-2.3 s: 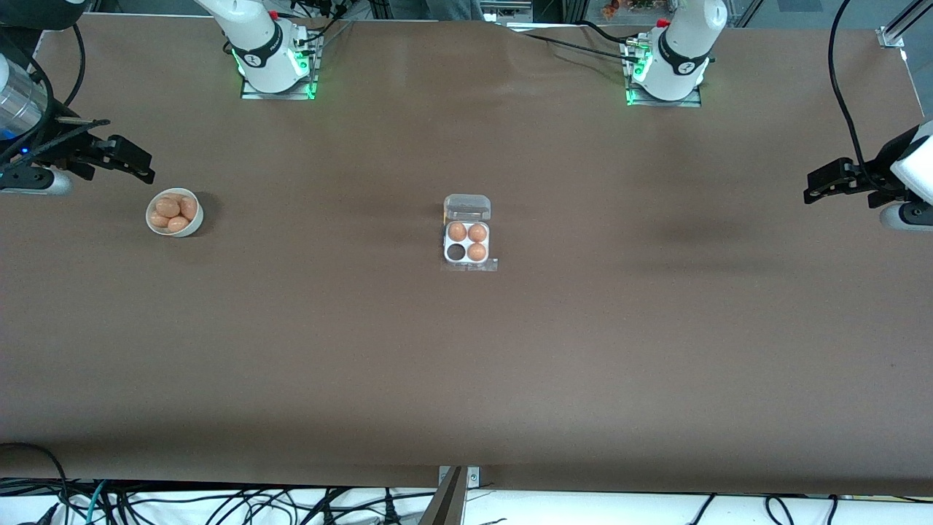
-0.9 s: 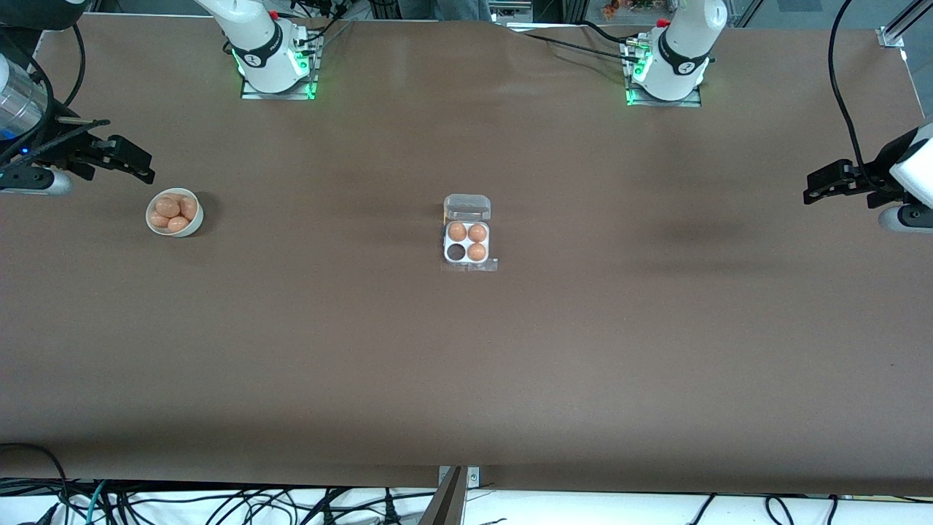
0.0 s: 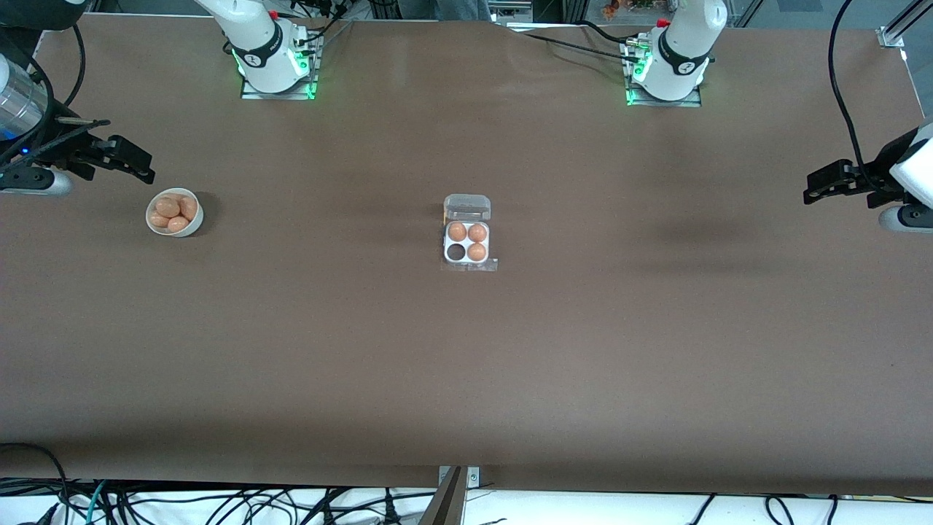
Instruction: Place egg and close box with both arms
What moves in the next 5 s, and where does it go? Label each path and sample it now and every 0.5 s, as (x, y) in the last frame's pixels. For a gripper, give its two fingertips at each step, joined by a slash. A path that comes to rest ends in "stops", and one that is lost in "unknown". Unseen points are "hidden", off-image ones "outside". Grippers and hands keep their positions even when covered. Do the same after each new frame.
robot's right gripper: (94, 175)/(150, 179) (101, 174)/(155, 177) (109, 191)/(158, 196) (125, 209)/(171, 214) (142, 214)/(183, 218) (147, 211)/(187, 213) (150, 212)/(188, 213) (147, 212)/(182, 213) (153, 213)/(180, 213) stops

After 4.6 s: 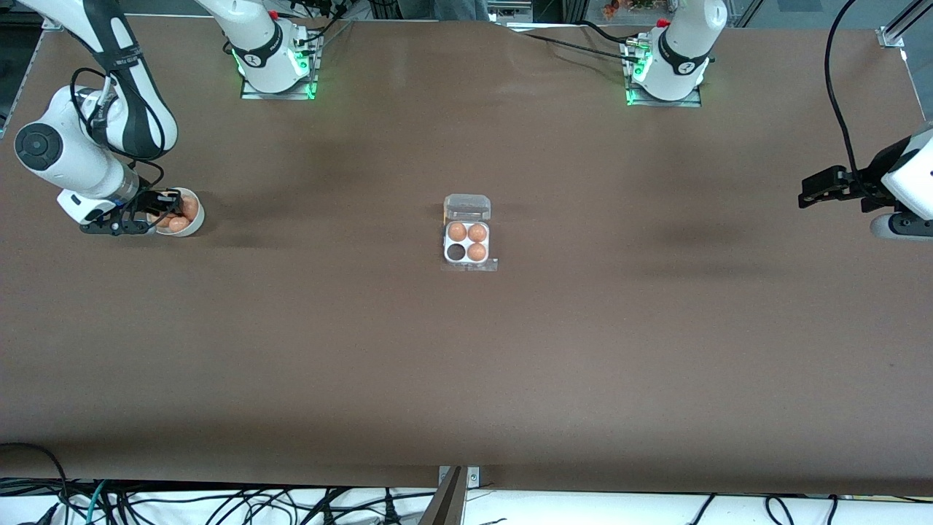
brown egg: (168, 207) (163, 205) (171, 209) (202, 217) (287, 231) (382, 238) (448, 248) (453, 251) stops
robot's right gripper: (158, 213)/(177, 213) (154, 210)/(174, 210) (145, 213)/(166, 212) (187, 227)/(209, 227) (273, 239)/(295, 242) (365, 239)/(385, 246) (419, 245)/(438, 253) (436, 251)/(454, 259) (442, 248)/(459, 257) (446, 247)/(463, 255) (449, 244)/(466, 252)

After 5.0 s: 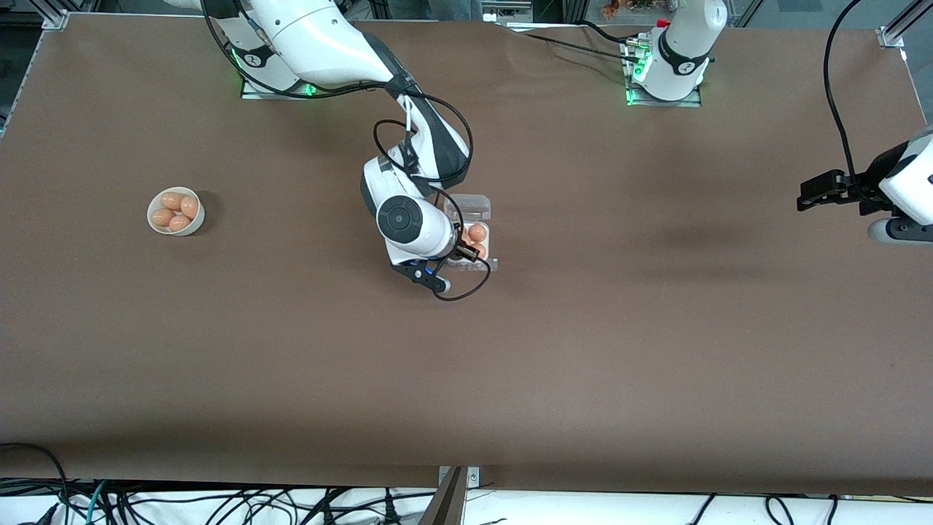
robot's left gripper: (801, 205)/(859, 208) (798, 205)/(856, 209) (784, 203)/(842, 208) (716, 194)/(772, 202) (605, 177)/(655, 181) (532, 179)/(574, 175) (509, 171)/(524, 169) (496, 155)/(496, 155) (481, 166)/(482, 166) (474, 177)/(474, 177) (473, 193)/(473, 193)
robot's right gripper: (449, 244)/(466, 252) (447, 246)/(469, 257) (441, 250)/(474, 267) (418, 273)/(450, 293) (352, 284)/(390, 301) (238, 281)/(280, 291) (159, 234)/(210, 240) (78, 188)/(134, 194) (70, 183)/(126, 189) (77, 191)/(133, 195) (79, 191)/(135, 196)

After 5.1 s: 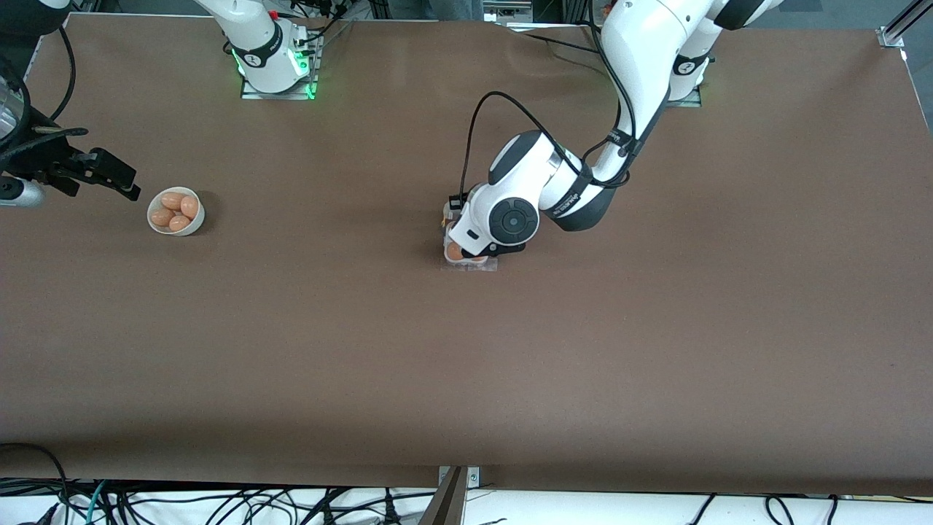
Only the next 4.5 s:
robot's left gripper: (474, 195)/(474, 195) (472, 209)/(472, 208) (486, 242)/(504, 239) (561, 260)/(610, 251) (677, 284)/(731, 276) (743, 285)/(798, 278) (797, 265)/(856, 262) (815, 232)/(873, 229) (804, 205)/(862, 203) (798, 199)/(856, 198)

